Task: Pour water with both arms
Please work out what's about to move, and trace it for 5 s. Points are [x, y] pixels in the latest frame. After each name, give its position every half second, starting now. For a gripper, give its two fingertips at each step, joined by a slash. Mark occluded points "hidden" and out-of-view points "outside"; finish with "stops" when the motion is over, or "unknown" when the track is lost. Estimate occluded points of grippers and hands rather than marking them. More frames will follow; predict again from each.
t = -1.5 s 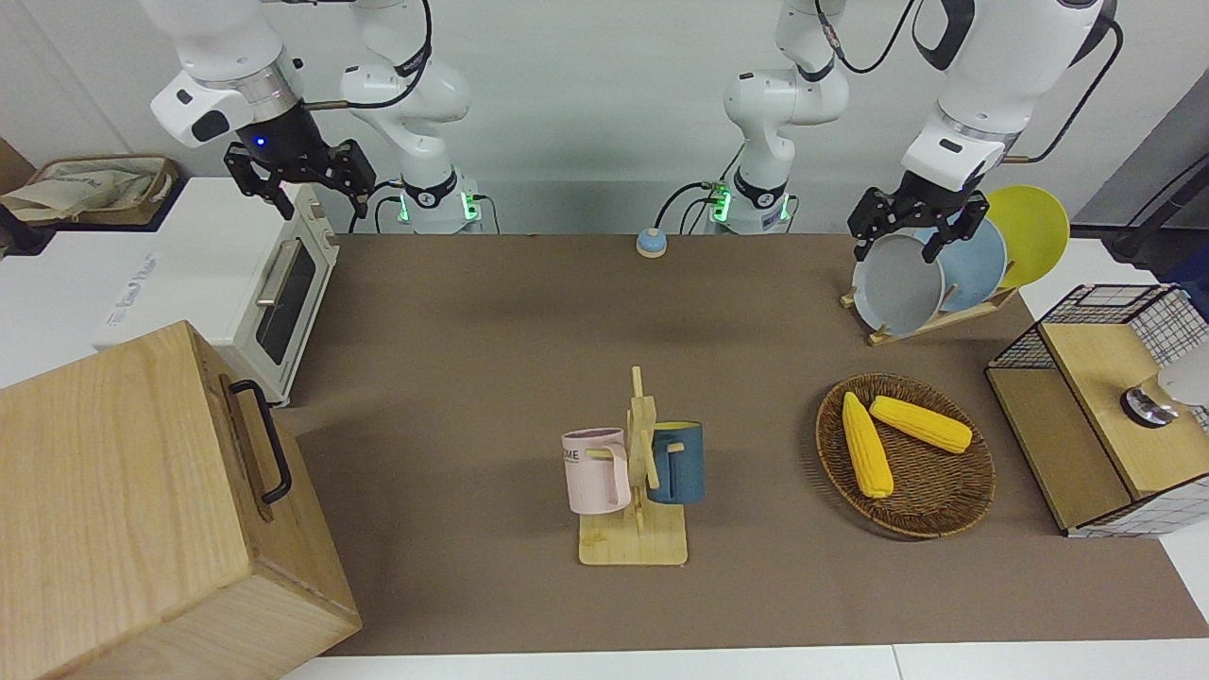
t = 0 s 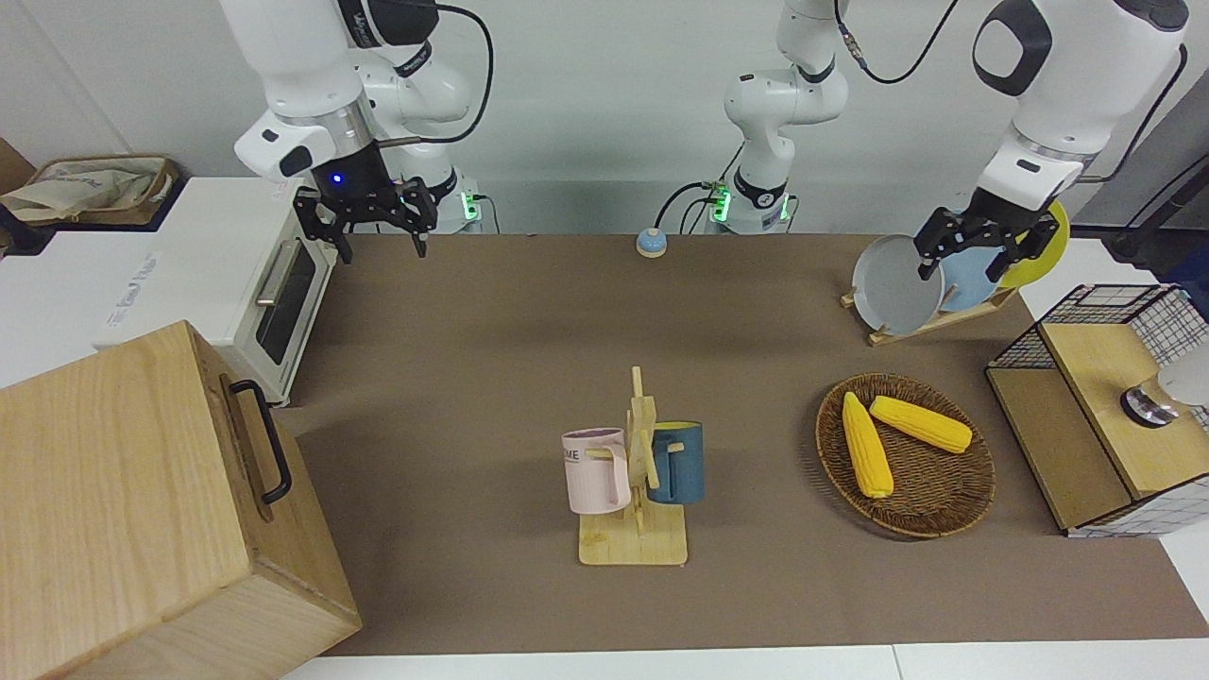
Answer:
pink mug: [597, 470] [597, 470] [597, 470] [597, 470] [597, 470] [597, 470] [593, 470] [591, 470] [563, 465] [524, 449] [480, 428]
white bottle with metallic end: [1173, 387] [1173, 387] [1173, 387] [1173, 387] [1173, 387] [1173, 387] [1173, 387] [1173, 387] [1178, 389] [1186, 385] [1195, 351]
left gripper: [348, 263]/[421, 255] [414, 326]/[486, 312] [481, 390]/[550, 370] [517, 431]/[579, 407] [532, 456]/[584, 432] [552, 461]/[573, 443] [555, 461]/[565, 450] [552, 461]/[561, 450] [525, 454]/[535, 443] [486, 438]/[495, 427] [443, 418]/[453, 406]
right gripper: [924, 278]/[994, 280] [999, 278]/[1069, 283] [1075, 279]/[1145, 286] [1125, 303]/[1185, 305] [1159, 341]/[1202, 336] [1167, 369]/[1207, 359] [1167, 382]/[1205, 370] [1173, 392]/[1198, 374] [1177, 394]/[1200, 375] [1186, 392]/[1205, 373] [1201, 355]/[1207, 338]

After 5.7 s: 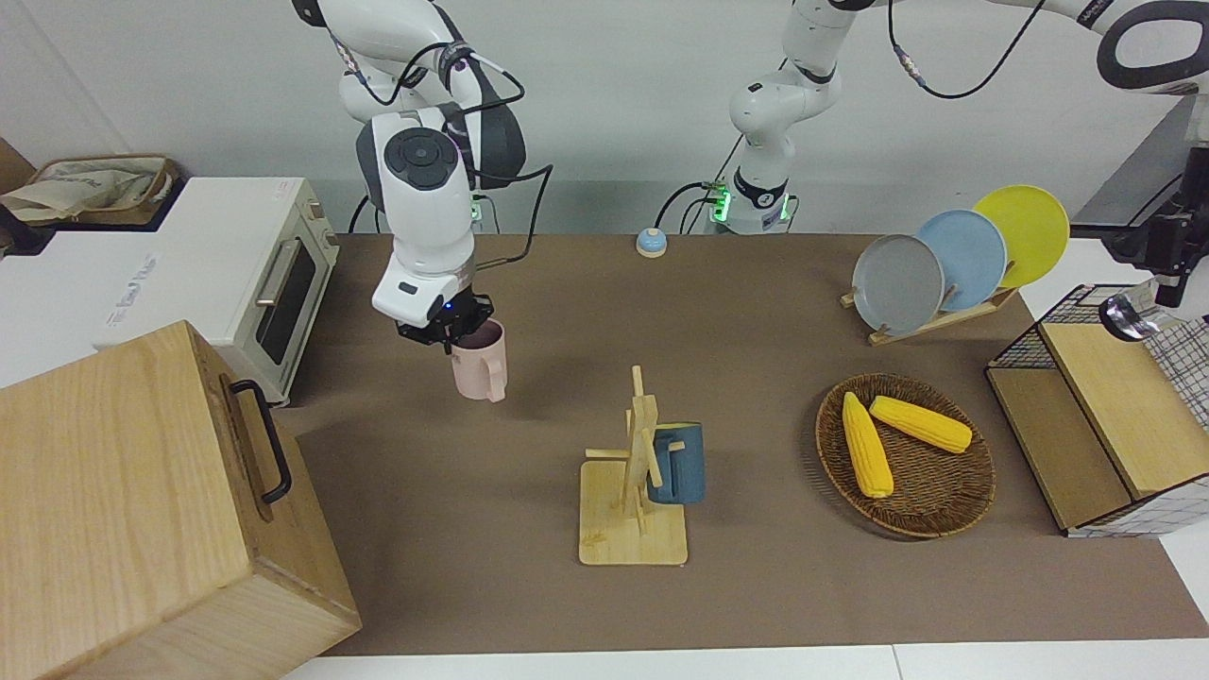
pink mug: [480, 359] [562, 338] [644, 316] [682, 326] [712, 340] stops
white bottle with metallic end: [1166, 298] [1077, 284] [988, 270] [942, 269] [901, 270] [898, 270] [882, 276] [870, 277] [826, 277] [775, 269] [747, 265]
left gripper: [450, 353]/[463, 342] [544, 329]/[556, 320] [639, 305]/[649, 298] [677, 313]/[688, 306] [707, 325]/[718, 319] [699, 323]/[724, 322] [608, 270]/[669, 276] [451, 252]/[520, 254] [309, 231]/[385, 230] [292, 227]/[367, 227] [297, 227]/[373, 228]
right gripper: [1167, 306]/[1188, 287] [1062, 294]/[1100, 280] [957, 283]/[1011, 273] [909, 281]/[963, 274] [871, 281]/[922, 276] [868, 282]/[919, 276] [852, 287]/[905, 281] [841, 287]/[893, 281] [800, 282]/[851, 279] [750, 273]/[801, 271] [724, 267]/[773, 267]

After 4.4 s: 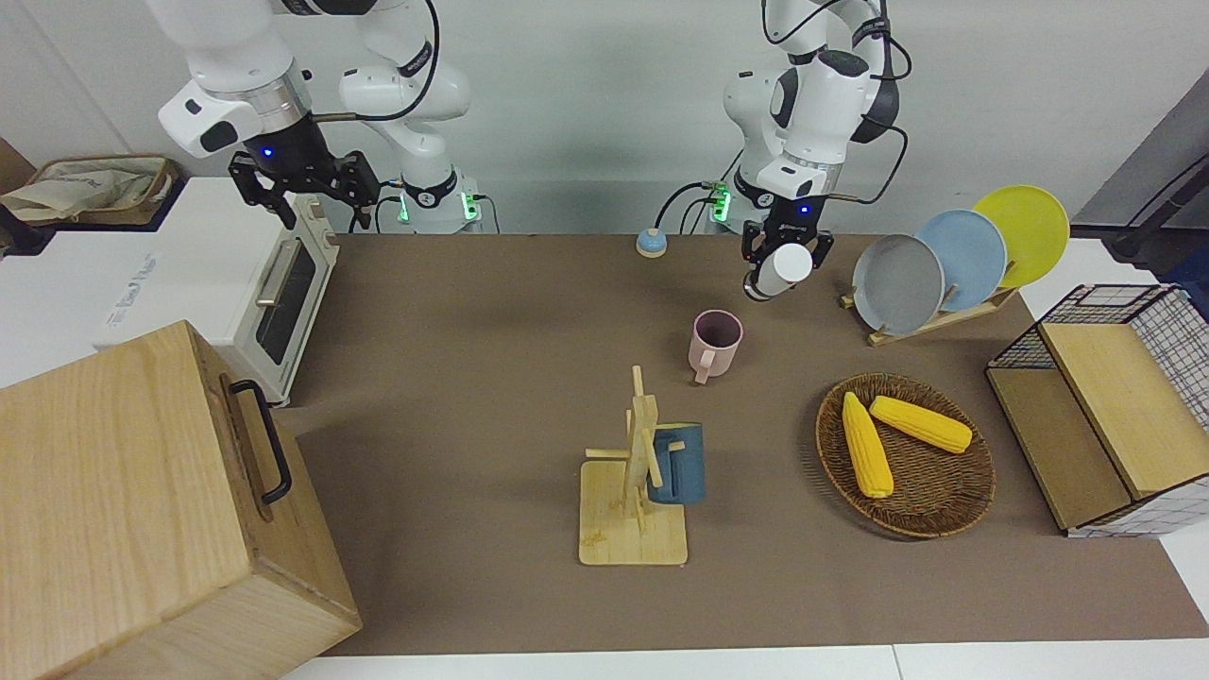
white bottle with metallic end: [780, 270] [753, 266] [728, 263] [723, 271] [724, 275] stops
right gripper: [756, 274]/[807, 272] [729, 268]/[778, 268] [706, 263]/[753, 265] [700, 267]/[747, 271] [703, 268]/[749, 273] stops

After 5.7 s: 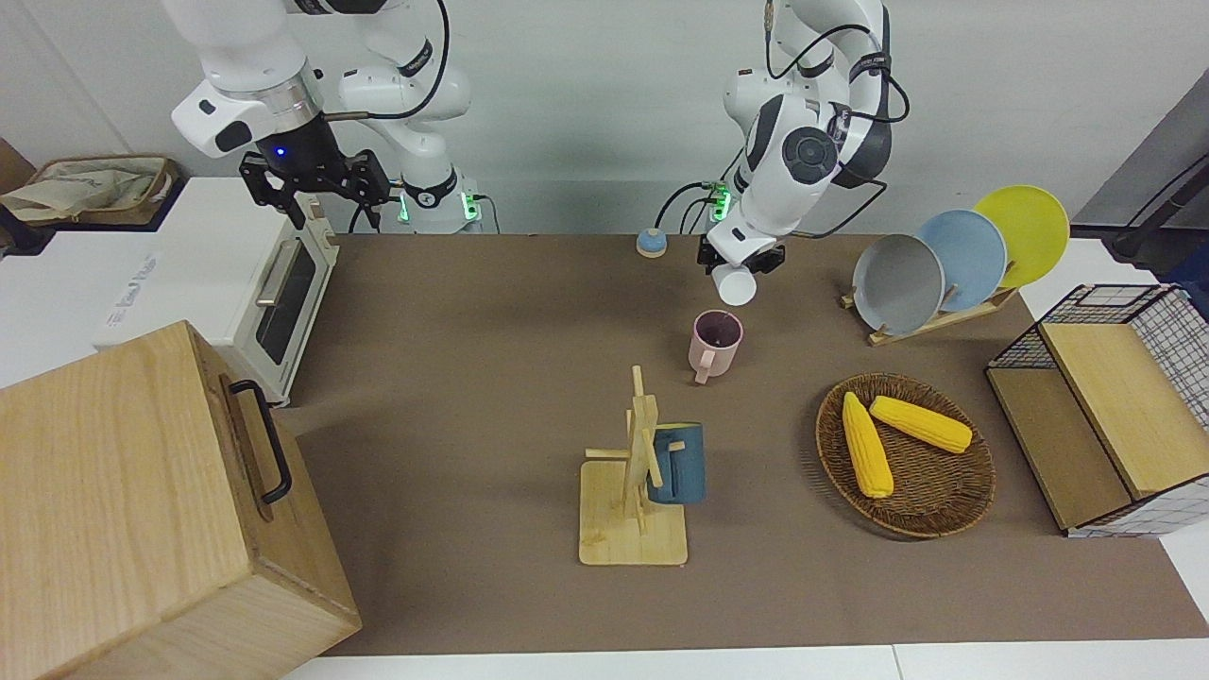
white bottle with metallic end: [733, 280] [733, 278] [734, 276] [739, 273] [745, 269] [805, 276] [896, 270] [1021, 263] [1130, 284] [1172, 325] [1181, 350]
right gripper: [708, 272]/[758, 276] [708, 270]/[758, 274] [710, 275]/[759, 274] [715, 274]/[765, 272] [721, 272]/[772, 269] [778, 286]/[829, 277] [867, 283]/[918, 273] [988, 280]/[1040, 266] [1106, 302]/[1147, 283] [1161, 338]/[1189, 318] [1169, 359]/[1198, 340]

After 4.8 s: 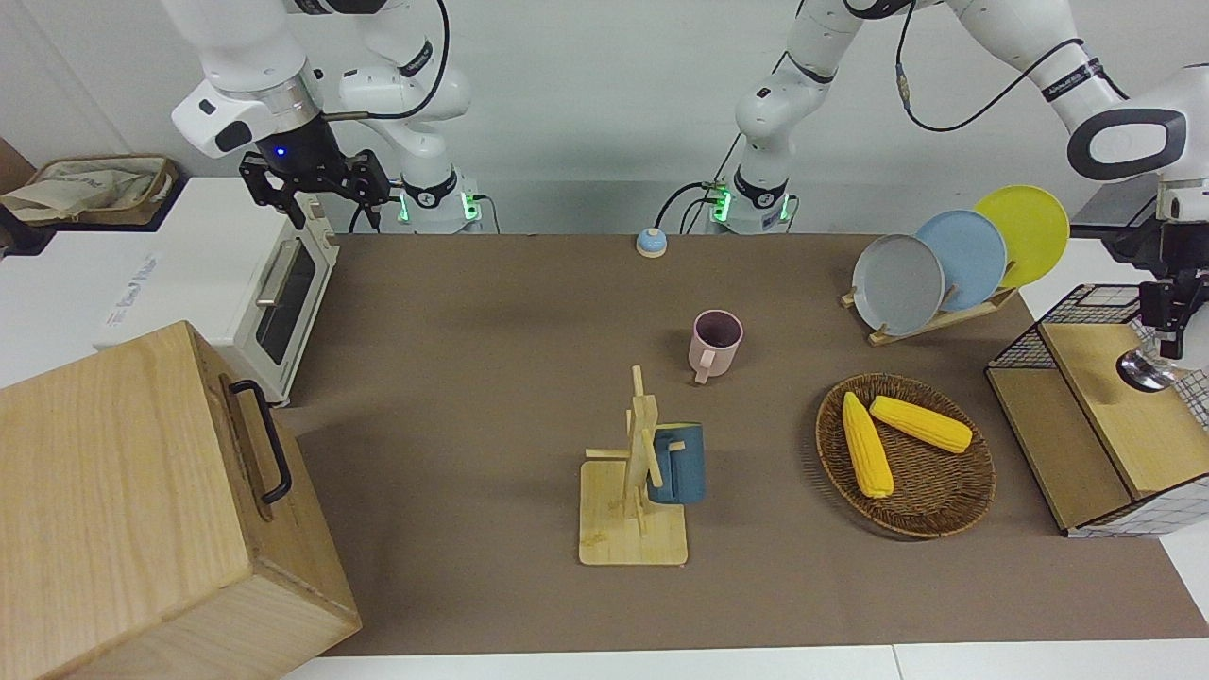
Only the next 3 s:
right gripper: [1169, 357]/[1198, 338] [1169, 362]/[1198, 343] [1171, 361]/[1201, 344] [1173, 359]/[1204, 345] [1175, 357]/[1207, 346] [1145, 316]/[1192, 315] [1115, 275]/[1177, 284]

